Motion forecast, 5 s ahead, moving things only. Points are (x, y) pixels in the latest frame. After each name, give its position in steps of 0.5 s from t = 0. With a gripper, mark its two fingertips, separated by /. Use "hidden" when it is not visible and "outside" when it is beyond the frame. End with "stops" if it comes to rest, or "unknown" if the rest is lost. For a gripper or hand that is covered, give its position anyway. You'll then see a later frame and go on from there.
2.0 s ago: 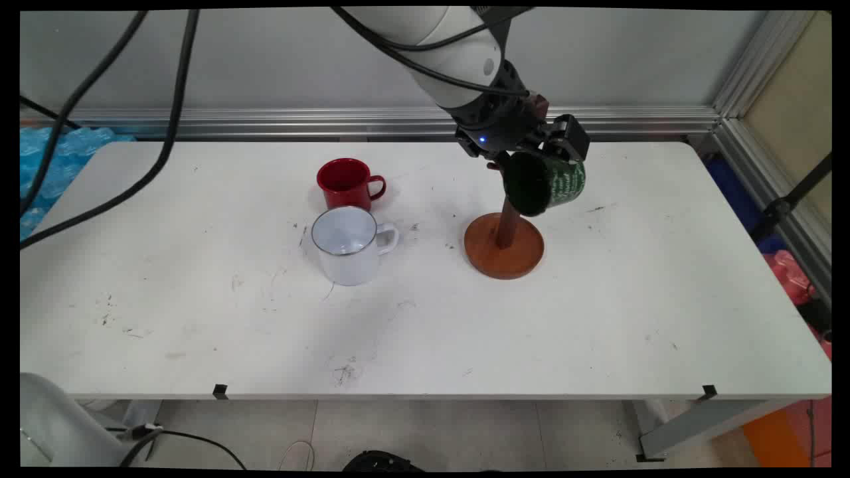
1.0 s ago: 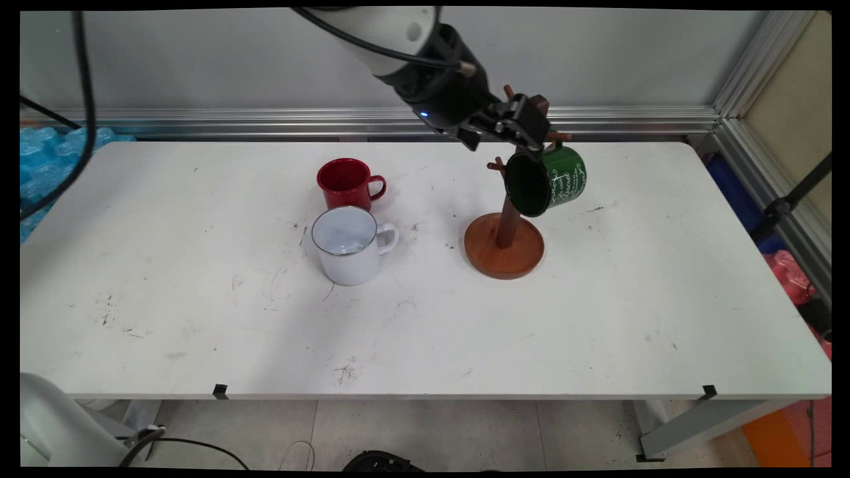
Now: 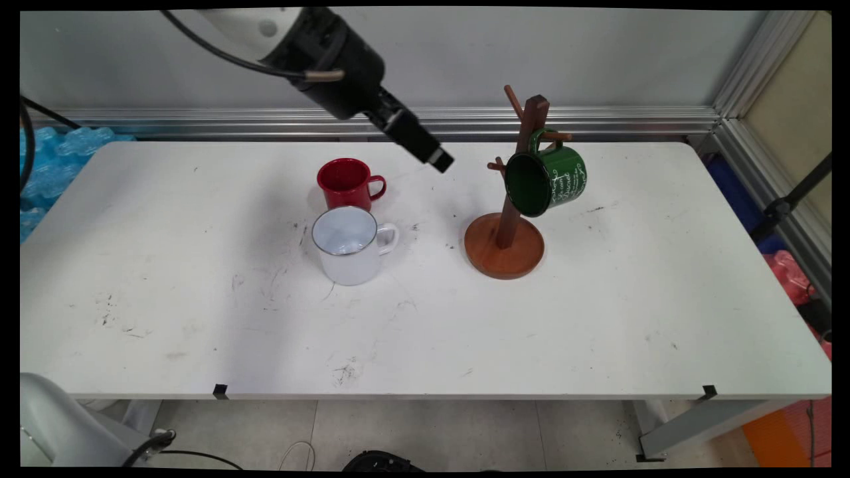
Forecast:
robot gripper: (446, 165)/(437, 146) (410, 170)/(399, 138) (383, 174)/(373, 132) (362, 176)/(355, 132) (352, 178)/(349, 133) (370, 175)/(364, 131) (428, 166)/(414, 129) (510, 164)/(497, 143) (563, 167)/(534, 154) (596, 187)/(558, 173) (608, 198)/(567, 182)

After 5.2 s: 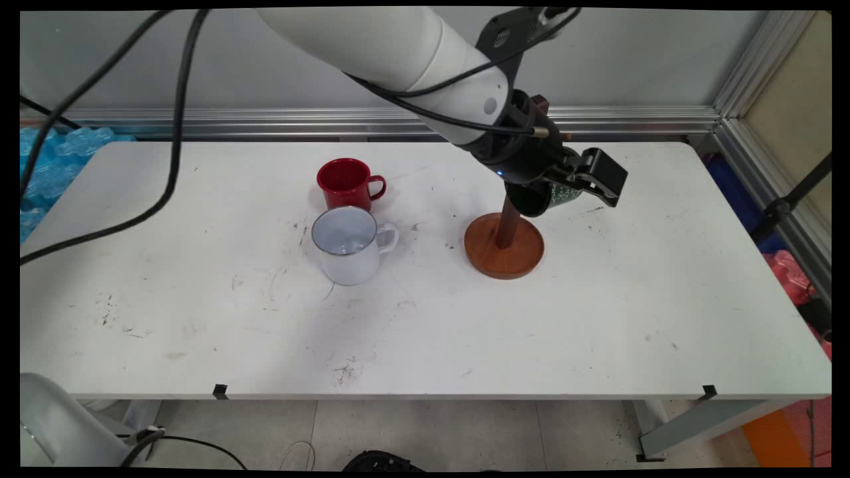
green mug: (545, 179) (546, 179) (549, 178) (559, 174) (560, 172) (554, 171) (551, 167) (557, 174) (568, 175) (574, 182) (555, 195)
robot gripper: (612, 202)/(570, 186) (608, 201)/(563, 185) (601, 199)/(558, 184) (583, 191)/(563, 181) (576, 189)/(564, 180) (569, 186)/(557, 178) (569, 177)/(557, 170) (575, 178)/(563, 172) (585, 177)/(573, 173) (590, 184)/(578, 179) (568, 198)/(558, 192)

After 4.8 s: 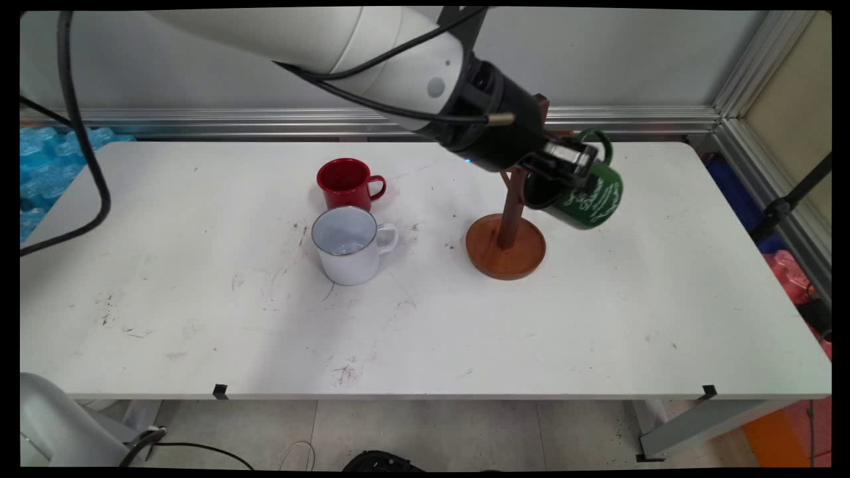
green mug: (576, 187) (525, 206) (483, 230) (451, 241) (418, 252) (397, 262) (383, 271) (369, 280) (363, 288) (361, 296) (360, 301)
robot gripper: (590, 190)/(578, 185) (536, 212)/(528, 204) (491, 242)/(486, 232) (453, 259)/(449, 248) (415, 276)/(412, 264) (391, 289)/(388, 277) (375, 300)/(374, 288) (360, 311)/(359, 299) (354, 321)/(354, 309) (353, 330)/(354, 318) (353, 337)/(353, 321)

